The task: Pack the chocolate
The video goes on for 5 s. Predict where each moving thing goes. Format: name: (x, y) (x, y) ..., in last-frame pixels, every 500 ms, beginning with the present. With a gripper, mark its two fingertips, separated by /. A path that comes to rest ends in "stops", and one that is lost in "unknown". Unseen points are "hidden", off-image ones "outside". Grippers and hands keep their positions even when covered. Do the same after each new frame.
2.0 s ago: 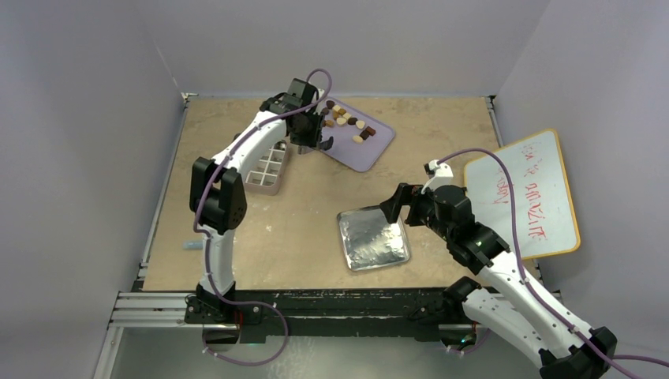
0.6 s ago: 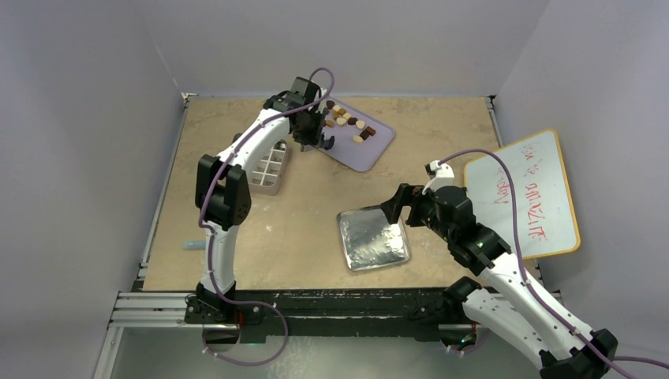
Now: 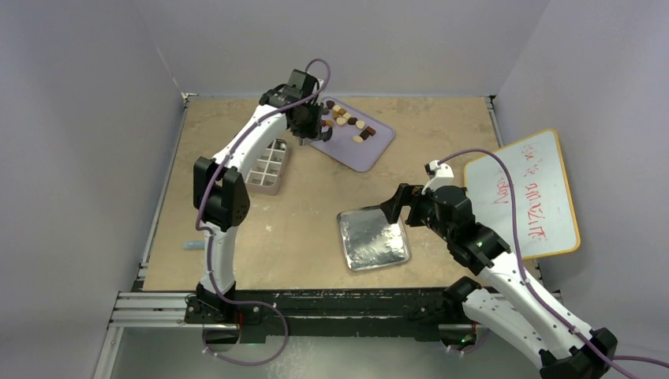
black-tipped metal tongs: (316, 137) (269, 118) (241, 131) (240, 136) (239, 138) (243, 132) (271, 130) (298, 132) (301, 133) stops
dark chocolate piece: (328, 135) (278, 111) (247, 126) (244, 135) (243, 139) (243, 139) hidden hidden hidden hidden hidden
robot's left gripper: (311, 137)/(317, 138) (264, 120)/(271, 119) (236, 136)/(243, 134) (237, 138)/(244, 136) (233, 139)/(244, 136) (236, 136)/(245, 134) (274, 122)/(283, 121) (293, 131)/(302, 132) (296, 134)/(306, 135) (298, 134)/(306, 135) (301, 136)/(308, 137)

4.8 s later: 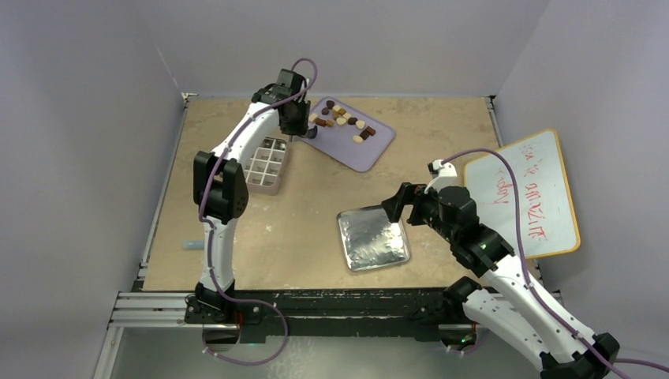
black-tipped metal tongs: (302, 134) (305, 134) (291, 131) (284, 139) (278, 148) (273, 154) (274, 150) (289, 131) (310, 131) (317, 128) (320, 126)
robot's left gripper: (299, 135)/(306, 135) (302, 134)/(308, 135) (287, 131)/(294, 131) (269, 154)/(276, 153) (267, 157)/(275, 156) (266, 157)/(276, 156) (267, 151)/(277, 151) (281, 133)/(291, 133) (308, 130)/(316, 131) (312, 128)/(320, 129) (316, 129)/(324, 131)

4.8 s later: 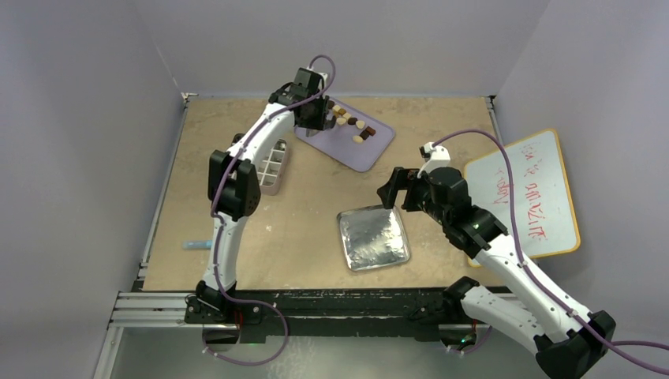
black-tipped metal tongs: (321, 127) (318, 126) (315, 125) (313, 124) (287, 137) (261, 150) (260, 152) (260, 153) (260, 152) (276, 125) (307, 127)
robot's left gripper: (315, 127)/(323, 128) (316, 132)/(324, 133) (316, 130)/(322, 131) (310, 124)/(316, 125) (270, 142)/(277, 141) (258, 151)/(265, 150) (256, 155)/(263, 154) (254, 161)/(264, 159) (256, 152)/(265, 151) (272, 127)/(281, 126) (304, 129)/(313, 129)

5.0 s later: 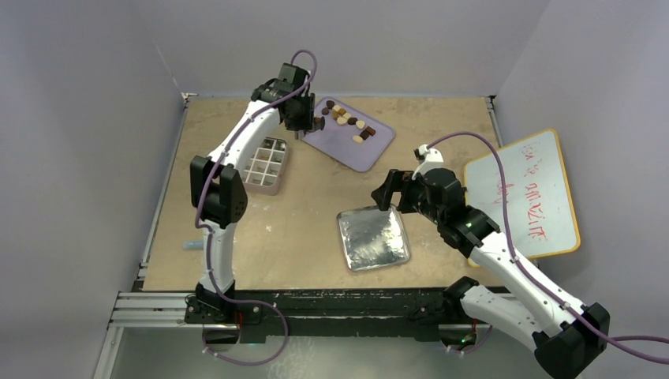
black-tipped metal tongs: (309, 128) (310, 128) (311, 130) (315, 125) (315, 125) (316, 128) (316, 127) (301, 128) (274, 133) (254, 146) (245, 157)
brown rectangular chocolate: (318, 120) (318, 120) (318, 120) hidden hidden (325, 120) (325, 117) (310, 117) (285, 121) hidden hidden
robot's left gripper: (304, 129)/(313, 129) (304, 127)/(313, 127) (305, 131)/(315, 132) (307, 125)/(317, 126) (308, 124)/(318, 126) (312, 128)/(319, 129) (312, 126)/(319, 128) (304, 130)/(311, 131) (269, 134)/(277, 133) (242, 154)/(250, 153) (242, 155)/(251, 153)

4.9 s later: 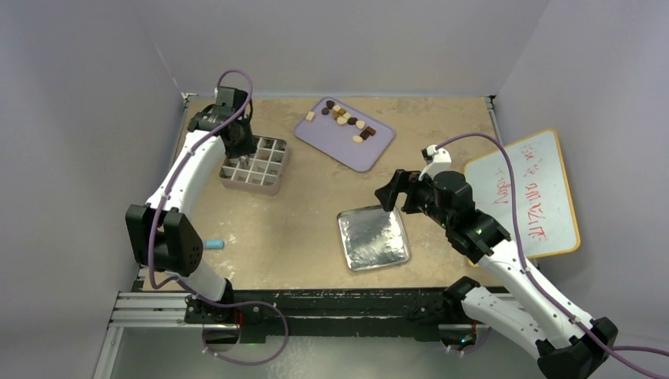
black-tipped metal tongs: (246, 155) (243, 174) (237, 200) (225, 227) (217, 246) (217, 246) (217, 246) (215, 247) (204, 225) (196, 196) (243, 164)
robot's left gripper: (242, 155)/(250, 153) (241, 158)/(254, 155) (245, 144)/(255, 142) (238, 168)/(253, 162) (223, 204)/(229, 194) (227, 237)/(229, 228) (231, 244)/(233, 236) (232, 242)/(233, 241) (219, 226)/(219, 224) (213, 191)/(214, 189) (248, 153)/(249, 152)

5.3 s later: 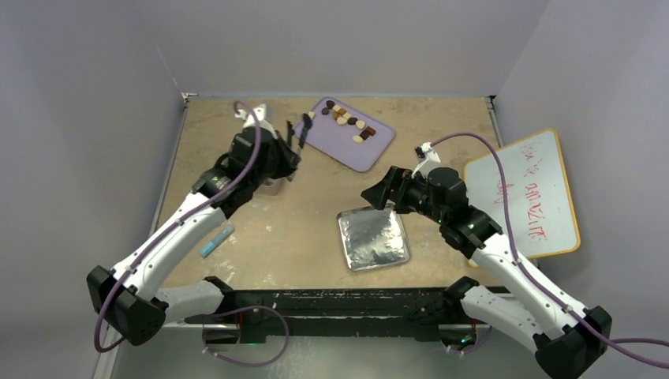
black-tipped metal tongs: (297, 146) (333, 154) (339, 152) (340, 160) (342, 170) (340, 170) (333, 168) (333, 166) (337, 164) (333, 162) (331, 165)
robot's left gripper: (296, 157)/(298, 156) (330, 172)/(331, 173) (333, 173)/(335, 173) (334, 178)/(336, 179) (330, 158)/(345, 161) (327, 169)/(338, 171) (328, 165)/(330, 165) (322, 165)/(324, 165) (306, 152)/(326, 155) (310, 157)/(329, 167) (317, 169)/(335, 179)
robot's right gripper: (363, 192)/(386, 194) (348, 164)/(363, 178) (341, 152)/(350, 168) (343, 152)/(345, 157) (344, 159)/(347, 163) (345, 158)/(347, 162) (345, 160)/(348, 164) (349, 166)/(352, 170) (347, 160)/(350, 165) (343, 158)/(344, 163) (341, 162)/(342, 167)

